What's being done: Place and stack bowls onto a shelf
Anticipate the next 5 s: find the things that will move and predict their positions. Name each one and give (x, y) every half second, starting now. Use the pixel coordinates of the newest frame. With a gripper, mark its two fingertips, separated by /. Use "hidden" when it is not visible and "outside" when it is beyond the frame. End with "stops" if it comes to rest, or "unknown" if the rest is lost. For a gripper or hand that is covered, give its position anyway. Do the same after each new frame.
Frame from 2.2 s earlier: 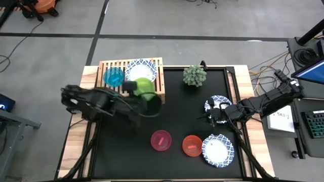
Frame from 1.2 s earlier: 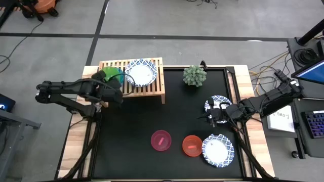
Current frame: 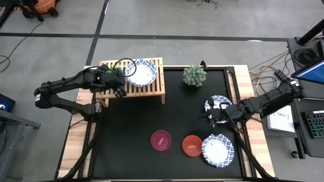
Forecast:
blue patterned white paper bowl: (219, 109) (219, 109) (219, 109) (219, 109) (219, 109) (220, 109) (219, 109) (215, 106) (202, 103) (184, 91) (161, 75)
left gripper: (116, 82)/(118, 84) (115, 80)/(121, 86) (131, 92)/(141, 98) (145, 102)/(147, 107) (140, 103)/(142, 108) (136, 106)/(139, 111) (135, 106)/(138, 111) (135, 106)/(138, 111) (135, 106)/(138, 111) (134, 104)/(137, 109) (129, 101)/(133, 105)
right gripper: (197, 119)/(197, 117) (197, 119)/(197, 117) (190, 124)/(190, 121) (193, 125)/(192, 117) (201, 119)/(198, 112) (208, 113)/(203, 109) (209, 111)/(207, 110) (207, 111)/(205, 109) (200, 111)/(198, 110) (185, 106)/(184, 105) (164, 91)/(164, 89)

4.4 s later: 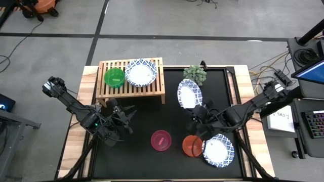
blue patterned white paper bowl: (190, 95) (163, 77) (152, 63) (142, 69) (141, 71) stops
left gripper: (135, 105)/(137, 110) (131, 101)/(134, 105) (123, 101)/(126, 105) (123, 102)/(127, 106) (123, 102)/(127, 106) (128, 107)/(131, 111) (139, 119)/(141, 124) (151, 127)/(152, 134) (157, 133)/(158, 140) (154, 136)/(157, 141) (154, 139)/(156, 143)
right gripper: (190, 109)/(188, 108) (168, 94)/(167, 92) (151, 79)/(151, 77) (144, 78)/(144, 76) (146, 91)/(148, 83) (166, 108)/(167, 101) (186, 121)/(183, 114) (193, 121)/(190, 114) (198, 119)/(196, 112) (202, 118)/(200, 110) (204, 117)/(202, 109)

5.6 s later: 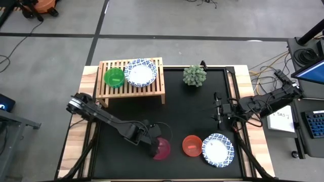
pink bowl: (160, 149) (153, 111) (136, 82) (116, 73) (114, 74) (114, 74) (114, 76) stops
left gripper: (154, 143)/(155, 145) (146, 108)/(147, 110) (128, 82)/(129, 84) (109, 74)/(109, 76) (108, 75)/(108, 77) (107, 75)/(108, 77) (107, 76)/(108, 78) (107, 76)/(108, 79) (108, 75)/(112, 82) (119, 82)/(123, 88) (135, 95)/(140, 101)

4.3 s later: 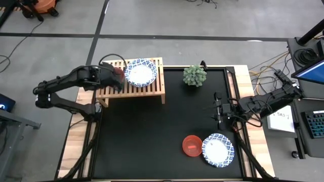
blue patterned white paper bowl: (218, 150) (218, 150) (218, 150) (218, 150) (218, 150) (218, 150) (217, 151) (191, 119) (166, 84) (152, 74) (141, 67)
left gripper: (112, 76)/(117, 83) (128, 89)/(133, 96) (146, 109)/(149, 116) (149, 116)/(152, 124) (151, 119)/(153, 127) (150, 119)/(153, 127) (146, 117)/(151, 125) (141, 117)/(143, 124) (142, 130)/(142, 137) (135, 121)/(136, 127) (131, 113)/(131, 119)
right gripper: (206, 117)/(204, 109) (205, 117)/(203, 109) (200, 120)/(198, 112) (206, 134)/(203, 127) (211, 140)/(208, 135) (213, 139)/(211, 136) (214, 137)/(213, 135) (199, 112)/(198, 110) (177, 76)/(175, 74) (163, 69)/(162, 67) (154, 65)/(152, 61)

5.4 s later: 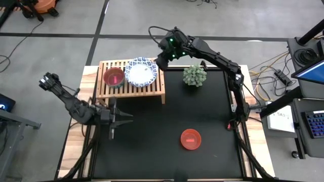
left gripper: (133, 115)/(133, 121) (144, 125)/(144, 131) (148, 125)/(148, 130) (149, 122)/(151, 126) (155, 121)/(157, 125) (163, 121)/(166, 126) (171, 121)/(174, 127) (179, 125)/(182, 131) (185, 132)/(187, 140) (184, 136)/(185, 140) (182, 136)/(183, 138)
right gripper: (157, 68)/(153, 60) (157, 87)/(154, 81) (175, 107)/(172, 101) (184, 109)/(182, 103) (194, 111)/(190, 105) (200, 111)/(197, 104) (207, 110)/(204, 103) stops

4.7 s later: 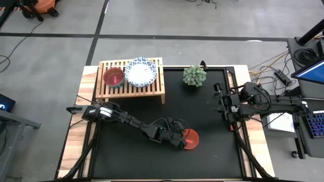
orange bowl: (189, 139) (187, 138) (158, 111) (129, 85) (110, 71) (110, 73) (111, 73) (112, 74) stops
left gripper: (183, 137)/(184, 139) (181, 136)/(182, 138) (151, 111)/(152, 113) (121, 86)/(123, 88) (103, 74)/(104, 76) (104, 76)/(105, 78) (105, 76)/(106, 78) (105, 75)/(108, 79) (106, 77)/(112, 84) (115, 90)/(119, 96) (123, 106)/(125, 110)

